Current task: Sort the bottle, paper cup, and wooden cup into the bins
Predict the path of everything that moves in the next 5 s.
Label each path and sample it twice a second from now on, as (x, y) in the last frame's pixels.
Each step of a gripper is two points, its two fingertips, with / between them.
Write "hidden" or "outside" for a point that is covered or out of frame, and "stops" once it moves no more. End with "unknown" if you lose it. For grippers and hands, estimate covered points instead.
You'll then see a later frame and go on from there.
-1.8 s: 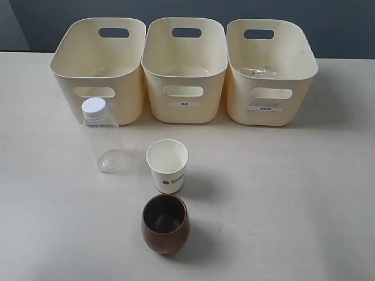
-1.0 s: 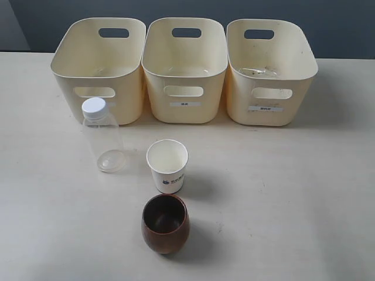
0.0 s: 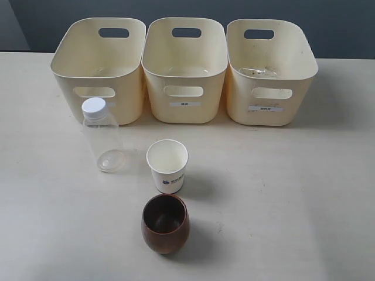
brown wooden cup: (166, 224) (166, 224) (166, 224) (166, 224) (166, 224) (166, 224) (166, 224) (166, 224) (166, 224) (158, 203) (140, 152)
black robot gripper: outside outside outside outside (234, 133)/(219, 104) (187, 238)/(164, 200) (184, 257)/(166, 221) (183, 264)/(165, 234) (178, 267)/(163, 242) (167, 254)/(157, 225) (150, 217)/(143, 177)

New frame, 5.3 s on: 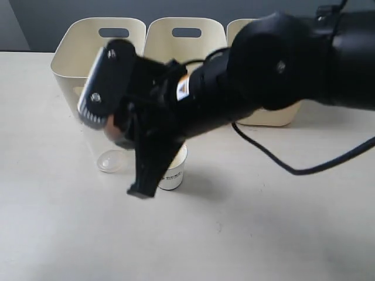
brown wooden cup: (129, 121) (56, 4) (107, 37) hidden hidden (100, 78) (124, 66) (124, 66) (124, 66) hidden hidden
black robot gripper: (139, 195)/(135, 148) (52, 69)/(61, 32) (66, 60)/(98, 47) (88, 83)/(110, 70) (92, 83)/(114, 73) (89, 81)/(115, 74) (85, 76)/(113, 68) (62, 53)/(95, 45) (43, 69)/(75, 66) (107, 172)/(132, 165) (130, 198)/(153, 188)

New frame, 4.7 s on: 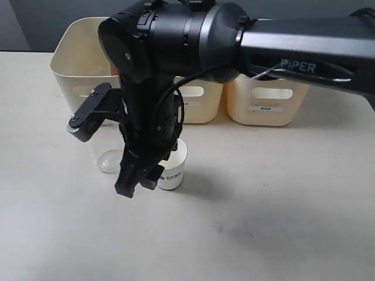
white paper cup: (167, 162) (167, 162) (165, 162) (170, 97) hidden hidden (188, 61) (183, 63) (177, 64) (181, 64) (181, 64)
black robot gripper: (124, 194)/(148, 186) (135, 201)/(156, 190) (136, 198)/(155, 178) (148, 138)/(162, 115) (171, 60)/(183, 47) (175, 72)/(185, 59) (178, 84)/(187, 71) (178, 87)/(190, 74) (176, 88)/(192, 75) (161, 89)/(181, 76) (117, 93)/(141, 80)

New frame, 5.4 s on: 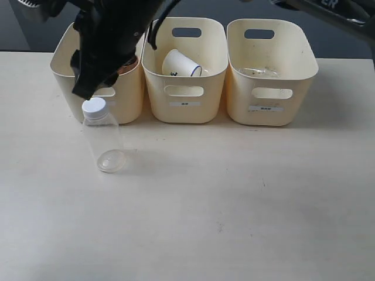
clear plastic bottle with white cap: (104, 136) (104, 136) (104, 136) (106, 122) (112, 67) (159, 24) (230, 9) (262, 30) (262, 50) (260, 58) (261, 59)
black robot gripper: (81, 96)/(109, 83) (85, 131)/(105, 124) (87, 133)/(111, 120) (89, 120)/(114, 106) (98, 66)/(129, 50) outside outside (247, 23)/(264, 26) (244, 39)/(260, 41) (241, 56)/(257, 57) (242, 59)/(258, 62)

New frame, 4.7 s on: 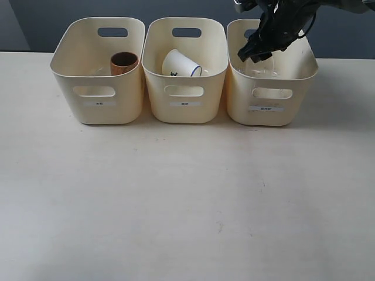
black robot gripper: (241, 58)/(257, 60) (243, 59)/(258, 63) (244, 61)/(260, 65) (245, 63)/(258, 68) (245, 64)/(257, 72) (245, 66)/(257, 74) outside outside outside outside outside

